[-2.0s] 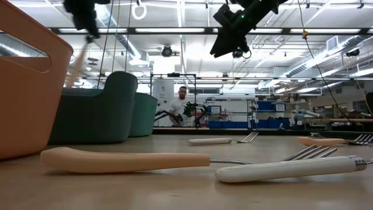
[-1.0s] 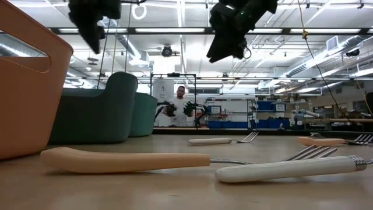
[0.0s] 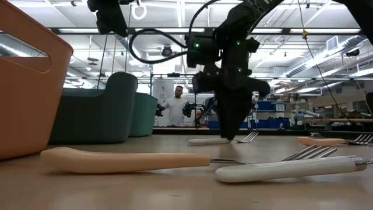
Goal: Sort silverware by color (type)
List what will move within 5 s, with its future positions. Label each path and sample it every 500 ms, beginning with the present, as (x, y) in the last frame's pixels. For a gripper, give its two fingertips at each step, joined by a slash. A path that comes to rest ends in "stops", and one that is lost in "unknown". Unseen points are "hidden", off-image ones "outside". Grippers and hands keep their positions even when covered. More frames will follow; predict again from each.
white-handled fork: (221, 140) (218, 139) (214, 99) (209, 56) (202, 42) (194, 39) (189, 37) hidden hidden hidden hidden
robot's left gripper: (125, 36)/(125, 29) (126, 36)/(126, 29) (127, 35)/(127, 28) (160, 22)/(163, 14) (185, 22)/(189, 15) (187, 25)/(191, 18) (189, 25)/(189, 24) (154, 43)/(154, 43) (122, 73)/(122, 74) (125, 74)/(125, 75) (148, 25)/(149, 21)
robot's right gripper: (231, 137)/(225, 137) (230, 150)/(227, 149) (233, 125)/(233, 124) (216, 62)/(217, 62) (201, 29)/(202, 30) (196, 31)/(197, 32) (195, 35)/(196, 35) (202, 45)/(204, 46) (203, 46)/(205, 48) (223, 60)/(224, 61) (281, 82)/(279, 84)

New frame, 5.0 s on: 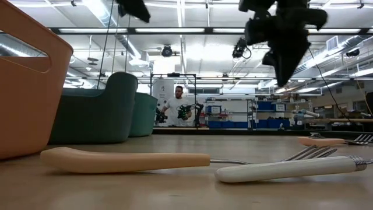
silver metal utensil: hidden hidden hidden hidden hidden hidden (228, 14) (211, 12) (194, 16) (174, 17) hidden
robot's left gripper: (149, 21)/(150, 17) (150, 1)/outside (150, 1)/outside outside outside outside outside (209, 9)/(214, 0) (209, 10)/(209, 10) outside outside
robot's right gripper: (284, 84)/(281, 86) (359, 123)/(359, 123) outside outside outside (306, 79)/(306, 79) (225, 7)/(225, 7) (208, 9)/(208, 10) (207, 12)/(207, 12) (208, 17)/(210, 19) (212, 28)/(214, 29)

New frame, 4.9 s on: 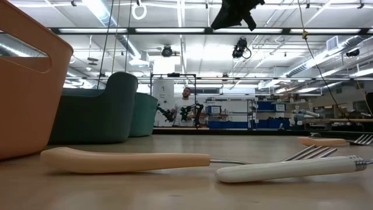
robot's right gripper: (212, 27)/(214, 28) (213, 28)/(214, 30) (213, 29)/(215, 31) (217, 35)/(219, 37) (216, 36)/(218, 39) (223, 32)/(223, 37) (233, 45)/(233, 49) (235, 66)/(236, 69) (219, 36)/(219, 43) (209, 10)/(209, 21) (218, 29)/(215, 42)

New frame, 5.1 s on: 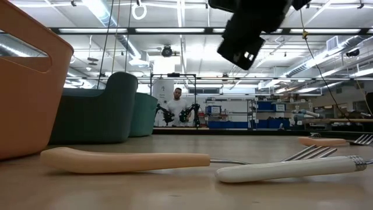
white-handled fork with metal collar: (315, 167) (315, 167) (315, 167) (315, 167) (322, 164) (343, 155) (363, 101) (301, 45) (211, 21) (203, 11) (201, 10)
peach-handled fork: (181, 160) (181, 160) (181, 160) (181, 160) (180, 160) (178, 160) (173, 159) stops
robot's left gripper: outside outside outside outside outside outside outside outside (152, 13)/(154, 8) (184, 14)/(189, 6) (190, 1)/outside
robot's right gripper: (228, 37)/(223, 51) (329, 45)/(307, 67) (369, 116)/(342, 125) outside/(362, 140) outside/(361, 161) outside outside (296, 56)/(296, 56) (201, 16)/(201, 17) (198, 11)/(198, 11) (200, 12)/(200, 12)

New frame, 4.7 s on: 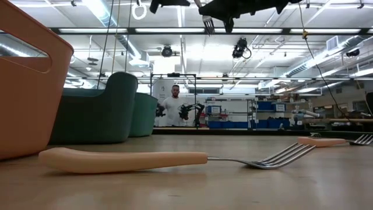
white-handled fork with metal collar: (202, 9) (201, 11) (201, 13) (176, 31) (136, 58) hidden hidden hidden hidden hidden hidden
robot's left gripper: (190, 4)/outside (190, 0)/outside outside (185, 8)/(186, 6) (136, 57)/(137, 57) (121, 78)/(122, 78) (129, 79)/(131, 79) (145, 47)/(149, 46) (148, 40)/(151, 39) stops
robot's right gripper: (200, 11)/(200, 11) (201, 14)/(201, 14) (200, 14)/(200, 14) (201, 16)/(202, 21) (204, 22)/(206, 26) (209, 27)/(212, 30) (221, 46)/(225, 48) (258, 85)/(263, 86) (292, 115)/(300, 115) (307, 128)/(316, 129) (305, 134)/(313, 136)

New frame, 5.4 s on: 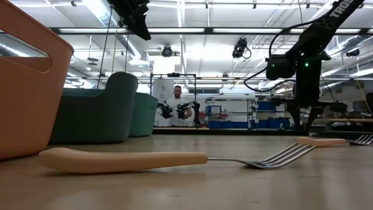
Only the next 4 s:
silver metal fork: (311, 136) (311, 136) (304, 136) (293, 136) (288, 136) (289, 136) (286, 136) stops
robot's right gripper: (298, 130)/(306, 131) (304, 130)/(311, 131) (296, 128)/(303, 129) (301, 133)/(309, 133) (295, 131)/(303, 131) (294, 133)/(301, 134) (289, 126)/(297, 127) (287, 127)/(295, 128) (289, 137)/(296, 139)

